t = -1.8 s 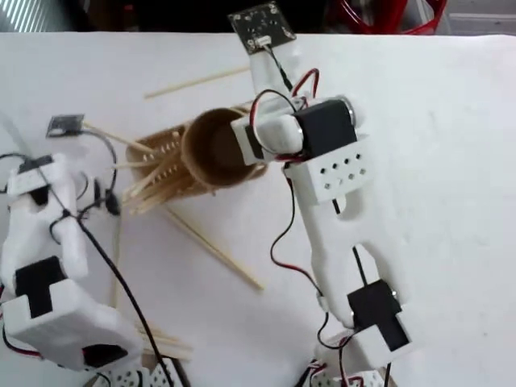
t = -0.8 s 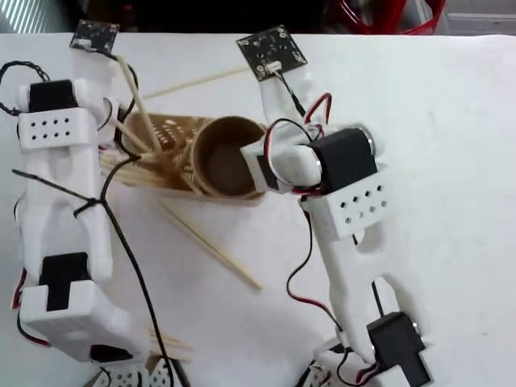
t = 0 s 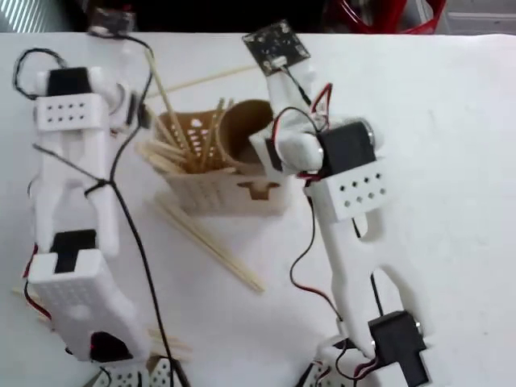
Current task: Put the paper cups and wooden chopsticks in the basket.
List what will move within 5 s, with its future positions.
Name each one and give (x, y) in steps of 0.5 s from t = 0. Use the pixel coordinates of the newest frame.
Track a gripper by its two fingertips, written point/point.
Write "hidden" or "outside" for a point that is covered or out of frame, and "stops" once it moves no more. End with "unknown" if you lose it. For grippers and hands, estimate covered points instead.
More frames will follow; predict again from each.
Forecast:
beige plastic basket: (223, 164) (234, 162) stops
brown paper cup: (252, 141) (266, 134) stops
wooden chopstick: (173, 114) (189, 106) stops
left gripper: (121, 121)/(146, 123) (81, 87)/(102, 90) outside outside outside outside outside (5, 262)/(32, 279) (27, 272)/(52, 289) (33, 293)/(57, 311) (48, 304)/(72, 325)
right gripper: (264, 155)/(287, 147) (268, 145)/(290, 135) (241, 213)/(258, 200) (219, 257)/(232, 242) (203, 264)/(214, 247) (225, 274)/(237, 256) (247, 283)/(261, 265) (263, 290)/(277, 272) (255, 291)/(268, 271) stops

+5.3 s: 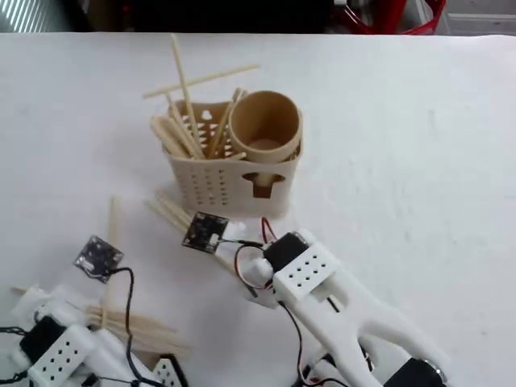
wooden chopstick: (207, 243) (207, 242) (207, 241) (208, 243) (208, 243) (208, 243) (208, 243) (208, 243) (208, 243) (206, 243) (198, 248)
wooden chopstick: (203, 244) (203, 243) (203, 242) (203, 243) (203, 243) (203, 243) (203, 243) (203, 243) (203, 243) (202, 243) (194, 250)
wooden chopstick: (110, 261) (110, 258) (106, 255) (119, 256) (151, 250) (152, 250) (156, 248) stops
wooden chopstick: (118, 325) (118, 312) (113, 297) (129, 310) (157, 284) stops
wooden chopstick: (118, 333) (118, 315) (111, 300) (127, 314) (153, 288) stops
wooden chopstick: (87, 308) (85, 290) (84, 273) (85, 282) stops
wooden chopstick: (103, 314) (103, 296) (102, 271) (108, 266) stops
left gripper: (64, 304)/(89, 327) (71, 286)/(93, 309) (69, 272)/(87, 290) (58, 283)/(78, 303) (69, 282)/(88, 302) (81, 266)/(104, 281) (85, 243)/(109, 261) (70, 216)/(96, 231) (48, 195)/(78, 205) (44, 191)/(76, 202) (44, 191)/(76, 202)
right gripper: (252, 292)/(264, 271) (252, 292)/(264, 271) (252, 292)/(264, 271) (252, 292)/(264, 271) (252, 292)/(265, 271) (258, 292)/(271, 272) (285, 288)/(300, 271) (273, 275)/(288, 258) (231, 266)/(245, 247) (224, 267)/(237, 248) (213, 278)/(223, 258)

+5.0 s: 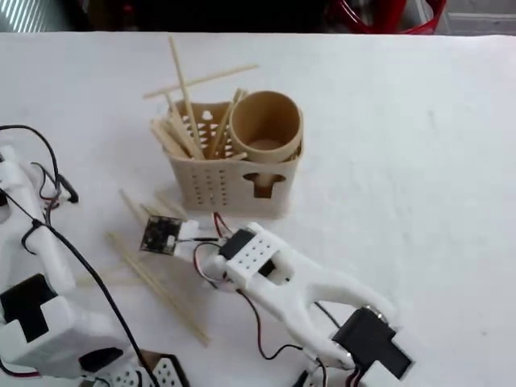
wooden chopstick: (206, 240) (206, 240) (204, 243) (204, 244) (205, 244) (201, 245) (193, 248) (168, 154) (155, 69) (175, 69) (184, 87)
wooden chopstick: (198, 248) (199, 248) (201, 253) (202, 254) (203, 254) (204, 255) (206, 257) stops
wooden chopstick: (158, 247) (158, 247) (154, 254) stops
left gripper: (44, 191)/(76, 202) (44, 191)/(76, 202) (44, 190)/(75, 201) (41, 190)/(73, 200) (39, 189)/(70, 199) (38, 189)/(69, 199) (38, 189)/(69, 199) (38, 189)/(69, 199) (37, 189)/(68, 200) (35, 188)/(65, 198) (23, 173)/(53, 182)
right gripper: (213, 278)/(223, 258) (218, 272)/(229, 253) (224, 271)/(234, 254) (218, 266)/(227, 251) (209, 259)/(217, 247) (213, 263)/(220, 254) (225, 275)/(231, 268) (185, 175)/(194, 164) (147, 69)/(157, 61) (171, 76)/(186, 71) (205, 136)/(225, 131)

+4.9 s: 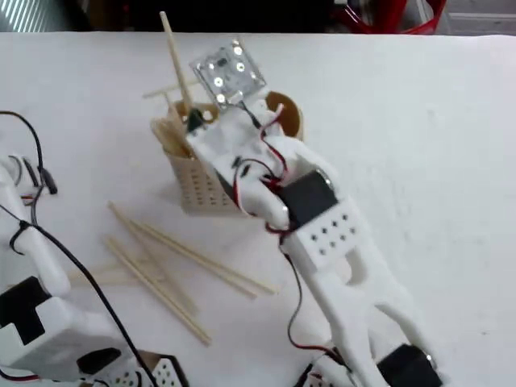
wooden chopstick: (189, 106) (190, 106) (195, 106) (192, 106) (198, 113) (201, 126) stops
wooden chopstick: (184, 87) (186, 87) (192, 86) (188, 87) (198, 92) (203, 98) stops
wooden chopstick: (153, 257) (153, 257) (153, 257) (153, 257) (153, 257) (153, 257) (153, 257) (153, 257) (153, 257) (155, 249) (158, 237)
wooden chopstick: (101, 270) (101, 270) (101, 270) (101, 270) (101, 270) (101, 270) (101, 270) (101, 270) (101, 270) (88, 263) (67, 251)
left gripper: (24, 182)/(55, 192) (46, 131)/(75, 136) (149, 73)/(175, 76) (128, 65)/(153, 66) (141, 62)/(164, 65) (109, 68)/(133, 71) outside (48, 274)/(74, 297) (60, 273)/(84, 297) (55, 269)/(76, 289) (39, 262)/(57, 277)
right gripper: (192, 110)/(213, 108) (248, 221)/(265, 209) (261, 259)/(275, 246) (259, 256)/(273, 243) stops

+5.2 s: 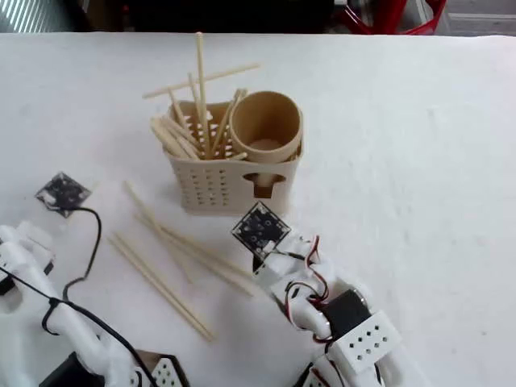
wooden chopstick: hidden (53, 272) (55, 270) (54, 269) (48, 272) (50, 270) (46, 258) (29, 213) (103, 110) (176, 42) (215, 43)
wooden chopstick: (58, 246) (57, 264) (59, 263) (59, 261) (58, 263) (56, 263) (48, 254) (31, 206) (103, 109) (174, 44) (214, 45)
left gripper: (32, 260)/(50, 273) (38, 272)/(61, 279) (45, 265)/(72, 270) (42, 256)/(68, 262) (35, 252)/(61, 258) (45, 252)/(69, 258) (45, 244)/(56, 248) (28, 193)/(39, 196) (98, 99)/(111, 102) (170, 32)/(184, 36) (211, 31)/(224, 35)
right gripper: (256, 256)/(270, 243) (270, 255)/(284, 243) (280, 250)/(294, 239) (281, 248)/(296, 238) (281, 248)/(296, 238) (281, 248)/(296, 238) (281, 248)/(296, 238) (282, 249)/(296, 238) (284, 250)/(298, 240) stops

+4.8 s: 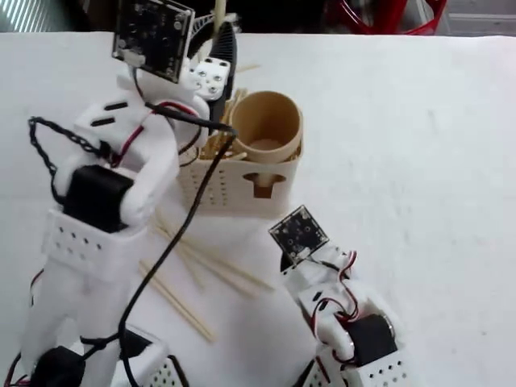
wooden chopstick: (218, 32) (211, 58) (221, 80) (225, 89) (225, 89) (204, 87) (199, 87) stops
wooden chopstick: (216, 35) (210, 61) (219, 87) (223, 97) (223, 97) (206, 94) (202, 94) stops
left gripper: (214, 18)/(228, 23) (206, 51)/(218, 53) (192, 68)/(213, 71) (169, 60)/(196, 65) (211, 49)/(238, 55) (196, 61)/(219, 67) (149, 95)/(175, 102) (100, 133)/(130, 141) (50, 160)/(81, 169) (0, 143)/(18, 151) outside
right gripper: (285, 254)/(299, 243) (285, 254)/(299, 243) (285, 255)/(299, 244) (285, 256)/(299, 244) (285, 256)/(299, 244) (285, 256)/(299, 244) (263, 268)/(275, 253) (235, 284)/(246, 265) (210, 295)/(218, 273) (207, 291)/(216, 269) (210, 282)/(218, 267)

